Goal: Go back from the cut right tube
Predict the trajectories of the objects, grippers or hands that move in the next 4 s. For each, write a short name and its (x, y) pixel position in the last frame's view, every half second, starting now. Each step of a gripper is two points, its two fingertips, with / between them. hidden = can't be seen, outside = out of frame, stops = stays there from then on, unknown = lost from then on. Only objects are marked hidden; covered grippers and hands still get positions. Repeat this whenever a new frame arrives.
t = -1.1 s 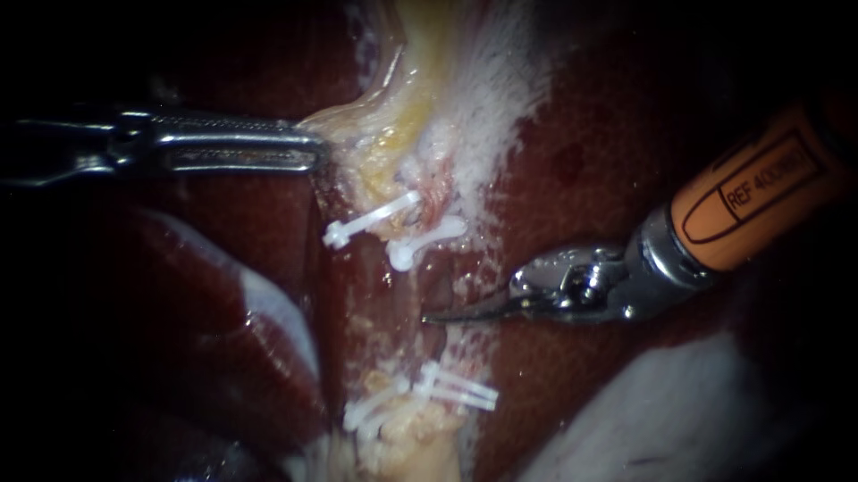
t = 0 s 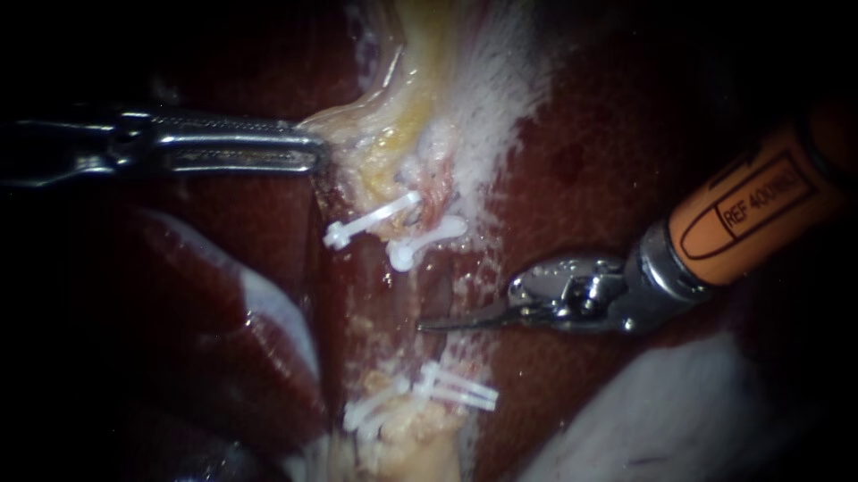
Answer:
yellowish gallbladder with clipped tube stumps: (398, 131) (398, 132) (398, 133) (397, 133) (398, 133) (404, 134) (409, 135) (414, 137) (416, 139)
left gripper (forceps): (324, 143)/(322, 162) (324, 144)/(322, 163) (324, 145)/(321, 163) (323, 146)/(320, 164) (326, 152)/(323, 169) (346, 173)/(343, 189) (366, 194)/(363, 210) (385, 214)/(381, 230) (395, 226)/(391, 241)
right gripper (scissors): (416, 327)/(421, 329) (422, 324)/(426, 338) (435, 317)/(441, 346) (478, 296)/(495, 346) (515, 275)/(542, 344) (529, 257)/(559, 328) (544, 239)/(575, 313) (549, 232)/(582, 307) (548, 233)/(582, 308)

